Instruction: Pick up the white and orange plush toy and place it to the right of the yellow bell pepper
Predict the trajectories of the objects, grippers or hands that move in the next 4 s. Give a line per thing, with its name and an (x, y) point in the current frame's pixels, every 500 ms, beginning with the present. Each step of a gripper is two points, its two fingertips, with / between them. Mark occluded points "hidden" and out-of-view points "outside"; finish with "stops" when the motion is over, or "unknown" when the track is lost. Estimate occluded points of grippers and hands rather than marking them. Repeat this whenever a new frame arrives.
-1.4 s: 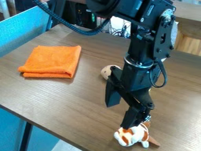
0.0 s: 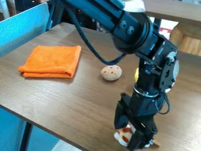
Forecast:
white and orange plush toy: (133, 135) (132, 132) (139, 117) (171, 90) (187, 86) (188, 93) (189, 101) stops
black robot gripper: (120, 127)/(133, 149) (114, 131)/(124, 147) (120, 119)/(129, 132) (153, 93)/(164, 103) (167, 89)/(179, 98) (166, 96)/(181, 106) (166, 102)/(183, 114) (135, 84)/(153, 99) (84, 61)/(101, 74)

